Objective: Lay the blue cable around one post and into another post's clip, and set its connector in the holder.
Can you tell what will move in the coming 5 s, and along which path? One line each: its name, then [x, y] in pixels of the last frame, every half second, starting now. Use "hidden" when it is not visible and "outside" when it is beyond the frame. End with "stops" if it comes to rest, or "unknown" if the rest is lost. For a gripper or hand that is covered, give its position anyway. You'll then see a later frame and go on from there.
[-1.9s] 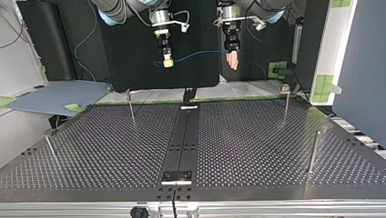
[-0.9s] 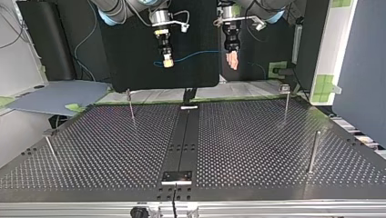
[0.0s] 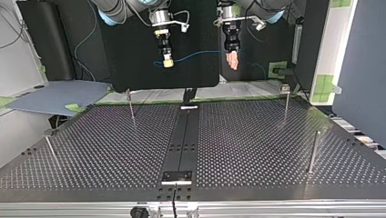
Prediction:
blue cable: [211, 52] [211, 52] [211, 51] [211, 50] [210, 47] [210, 45] [209, 52] [208, 64] [209, 76] [212, 85] [216, 94]
robot's left gripper: [232, 59] [232, 59] [232, 60] [232, 60] [229, 52] [230, 47] [223, 55] [230, 65] [230, 81] [235, 99] [246, 113]
robot's right gripper: [168, 63] [168, 63] [168, 63] [169, 61] [169, 61] [169, 61] [167, 66] [164, 83] [158, 94] [151, 91] [157, 96]

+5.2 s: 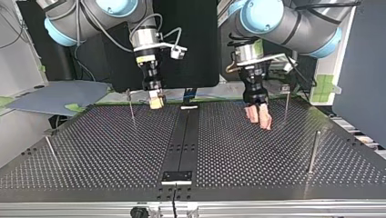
blue cable: [217, 98] [232, 106] [245, 109] [254, 113] [260, 119] [265, 125] [265, 133] [263, 140] [254, 145] [246, 144] [239, 140]
robot's left gripper: [256, 114] [291, 123] [330, 124] [341, 129] [343, 130] [356, 142] [355, 159] [344, 156] [333, 149] [328, 146] [325, 147]
robot's right gripper: [157, 101] [158, 110] [166, 113] [173, 118] [179, 124] [186, 130] [187, 140] [186, 141] [170, 140] [143, 129] [117, 126]

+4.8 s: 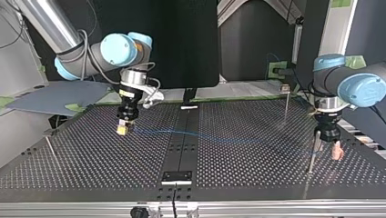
blue cable: [241, 142] [235, 139] [230, 139] [230, 135] [230, 131] [228, 124] [226, 116] [224, 122] [224, 125] [228, 125] [236, 122]
robot's right gripper: [125, 128] [107, 123] [88, 114] [90, 104] [92, 92] [88, 73] [89, 64] [75, 76] [72, 80] [84, 85] [104, 83]

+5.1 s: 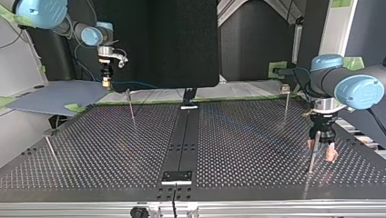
robot's left gripper: [321, 147] [322, 147] [324, 146] [325, 143] [323, 139] [323, 136] [321, 131] [319, 128] [315, 118] [336, 121] [363, 127]
robot's right gripper: [107, 82] [114, 83] [114, 83] [120, 82] [124, 81] stops

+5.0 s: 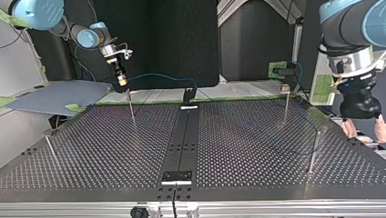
robot's left gripper: [363, 127] [379, 139] [384, 149] [377, 134] [359, 137] [347, 132] [349, 127] [352, 124] stops

